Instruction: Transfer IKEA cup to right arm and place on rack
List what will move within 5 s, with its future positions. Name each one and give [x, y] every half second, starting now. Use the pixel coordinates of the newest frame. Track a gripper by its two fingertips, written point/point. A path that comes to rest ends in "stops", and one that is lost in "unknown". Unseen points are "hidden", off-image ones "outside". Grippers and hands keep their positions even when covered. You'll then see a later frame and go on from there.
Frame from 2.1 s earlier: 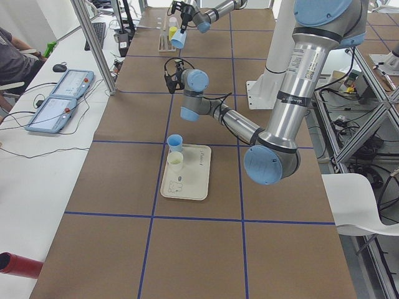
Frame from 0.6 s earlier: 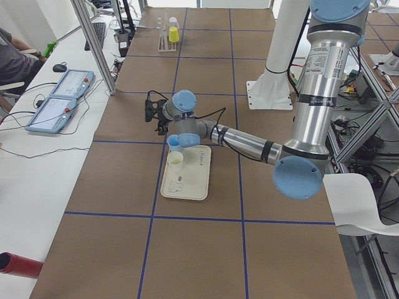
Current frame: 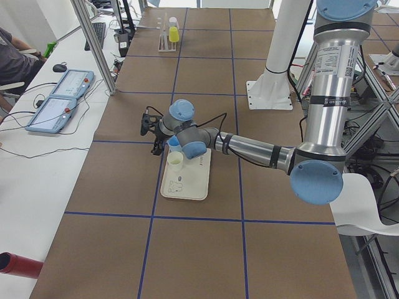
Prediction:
light blue cup: [155, 1] [159, 11] [161, 19] [160, 20] [159, 22] [158, 24] [158, 28] [158, 33] stops
robot's left gripper: [153, 151]/[155, 134] [150, 159]/[153, 142] [151, 160]/[154, 143] [151, 160]/[154, 143] [151, 159]/[154, 142] [151, 158]/[154, 140] [151, 157]/[154, 140] [156, 159]/[157, 142] [171, 169]/[170, 151] [173, 173]/[171, 157] [175, 170]/[173, 157]
robot's right gripper: outside [164, 12]/[163, 8] [164, 18]/[162, 14] [161, 19]/[159, 15] [161, 21]/[159, 17] [161, 24]/[160, 20] [162, 26]/[161, 22] [163, 27]/[161, 22] [162, 25]/[160, 19] [162, 23]/[160, 18] [164, 23]/[162, 17]

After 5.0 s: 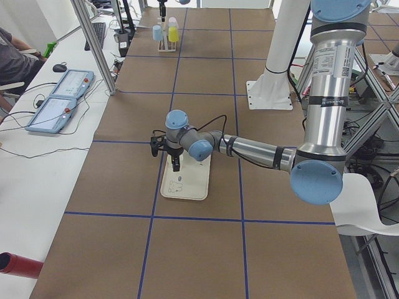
cream cup: [175, 161] [175, 161] [175, 161] [175, 148] [174, 118] [175, 88] [182, 62] [188, 44] [191, 38] [195, 32] [199, 30]
robot's left gripper: [175, 170]/[173, 156] [179, 170]/[178, 159] [180, 164]/[179, 164] [170, 158]/[170, 158] [168, 130]/[168, 129] [181, 90]/[181, 90] [197, 65]/[196, 65] [199, 51]/[199, 51] [198, 42]/[197, 41] [200, 37]/[200, 37] [205, 35]/[204, 35]
robot's right gripper: [164, 23]/[162, 17] [164, 23]/[162, 17] [164, 23]/[163, 18] [165, 23]/[163, 18] [167, 25]/[166, 20] [174, 26]/[174, 23] [178, 28]/[179, 29] [189, 27]/[190, 34] [199, 22]/[199, 34] [206, 19]/[206, 34] [208, 18]/[207, 35]

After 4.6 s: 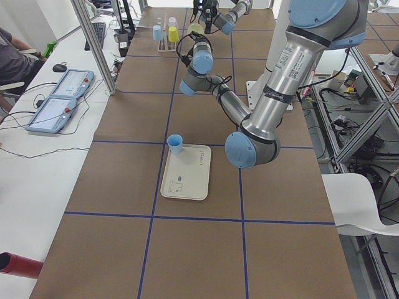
cream cup: [195, 31] [199, 30] [202, 28] [204, 28] [204, 27] [204, 27] [204, 27] [201, 29] [194, 32] [186, 33] [175, 24]
robot's left gripper: [201, 37]/[200, 37] [205, 35]/[205, 35] [209, 33]/[209, 33] [210, 33]/[210, 32] [211, 32]/[210, 32] [211, 32]/[210, 32] [211, 33]/[210, 33] [217, 37]/[204, 30] [211, 52]/[197, 41] [197, 75]/[187, 60] [177, 94]/[169, 77]
robot's right gripper: [207, 18]/[206, 34] [207, 18]/[207, 35] [206, 19]/[205, 36] [205, 17]/[204, 34] [205, 17]/[204, 34] [204, 19]/[203, 34] [204, 20]/[203, 33] [204, 20]/[204, 32] [202, 19]/[201, 31] [186, 28]/[185, 36] [170, 20]/[170, 23]

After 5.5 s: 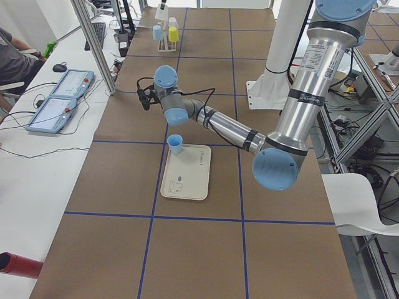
cream cup: [162, 13] [158, 9] [156, 8] [155, 11] [156, 14] [156, 17] [157, 19] [157, 21] [158, 23] [158, 26] [159, 29]
robot's left gripper: [165, 112]/[158, 96] [163, 116]/[157, 99] [164, 115]/[158, 98] [164, 117]/[158, 101] [164, 117]/[159, 101] [164, 117]/[159, 100] [165, 116]/[159, 100] [168, 121]/[162, 105] [171, 131]/[166, 116] [176, 143]/[171, 129] [180, 150]/[176, 137]
robot's right gripper: [163, 11]/[162, 10] [159, 6]/[159, 3] [154, 7]/[154, 4] [155, 11]/[154, 7] [155, 15]/[155, 11] [155, 17]/[155, 13] [156, 19]/[156, 15] [157, 21]/[156, 17] [157, 22]/[157, 18] [157, 23]/[156, 17] [154, 19]/[153, 13]

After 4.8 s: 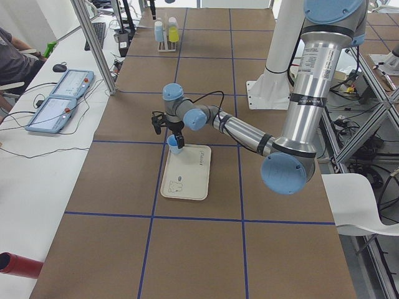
blue cup: [175, 144] [175, 144] [175, 144] [174, 131] [172, 109] [171, 95] hidden hidden hidden [202, 29] [205, 29]
robot's left gripper: [180, 148]/[175, 135] [180, 154]/[176, 142] [179, 151]/[177, 147] [176, 137]/[176, 137] [173, 111]/[173, 111] [180, 81]/[180, 81] [194, 61]/[194, 60] [201, 45]/[201, 45] [205, 36]/[204, 35] [209, 34]/[208, 34] [212, 34]/[212, 34]
robot's right gripper: [155, 20]/[154, 15] [153, 16]/[153, 11] [157, 17]/[158, 13] [173, 26]/[174, 23] [182, 38]/[184, 37] [187, 38]/[190, 42] [195, 33]/[197, 42] [203, 26]/[204, 39] [208, 20]/[208, 36] stops

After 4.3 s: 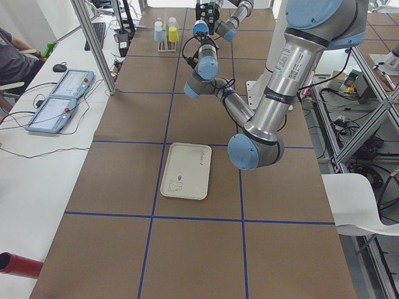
blue cup: [200, 29] [203, 29] [207, 29] [209, 29] [208, 29] [206, 29] [191, 24] [174, 19] [162, 14] [160, 10] [158, 8]
robot's left gripper: [206, 35]/[206, 34] [211, 34]/[210, 34] [214, 34]/[214, 34] [216, 34]/[215, 34] [217, 35]/[213, 32] [210, 48]/[198, 35] [195, 69]/[185, 53] [174, 93]/[168, 75] [155, 123]/[154, 105] [152, 143]/[153, 126] [152, 151]/[155, 134]
robot's right gripper: [209, 18]/[209, 34] [209, 18]/[209, 35] [207, 20]/[208, 37] [208, 21]/[208, 36] [209, 22]/[209, 36] [206, 21]/[206, 34] [185, 31]/[184, 40] [169, 24]/[168, 28] [162, 11]/[161, 10] [161, 7]/[159, 3] [158, 9]/[157, 5]

